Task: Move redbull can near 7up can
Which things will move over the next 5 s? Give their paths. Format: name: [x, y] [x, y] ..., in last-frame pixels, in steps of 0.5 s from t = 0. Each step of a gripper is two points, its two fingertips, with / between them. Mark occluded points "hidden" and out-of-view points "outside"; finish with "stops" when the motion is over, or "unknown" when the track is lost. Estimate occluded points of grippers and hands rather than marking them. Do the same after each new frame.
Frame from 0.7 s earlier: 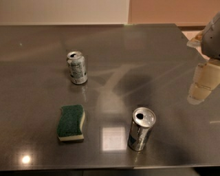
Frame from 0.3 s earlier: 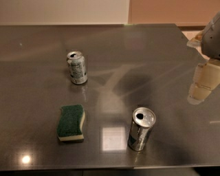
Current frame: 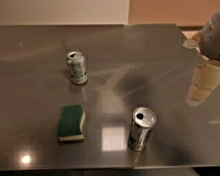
silver and blue Red Bull can: [141, 129] [141, 129] [141, 129] [141, 129] [141, 129] [141, 129] [139, 122] [135, 109] [126, 90] [114, 74] [101, 65]
robot gripper: [184, 45]/[192, 104] [169, 55]/[184, 116] [156, 65]/[176, 130] [145, 76]/[169, 144] [133, 87]/[162, 157] [129, 102]/[146, 147] [128, 104]/[138, 131] [126, 93]/[133, 114] [119, 74]/[123, 92] [109, 60]/[110, 75] [96, 52]/[95, 65]

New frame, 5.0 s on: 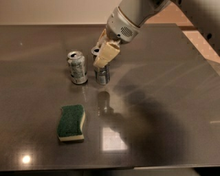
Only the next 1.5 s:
silver and blue Red Bull can: [101, 65] [99, 66] [97, 67] [96, 68]
robot gripper: [96, 52]/[95, 65] [94, 53]/[93, 66] [93, 54]/[92, 67] [91, 55]/[90, 67]

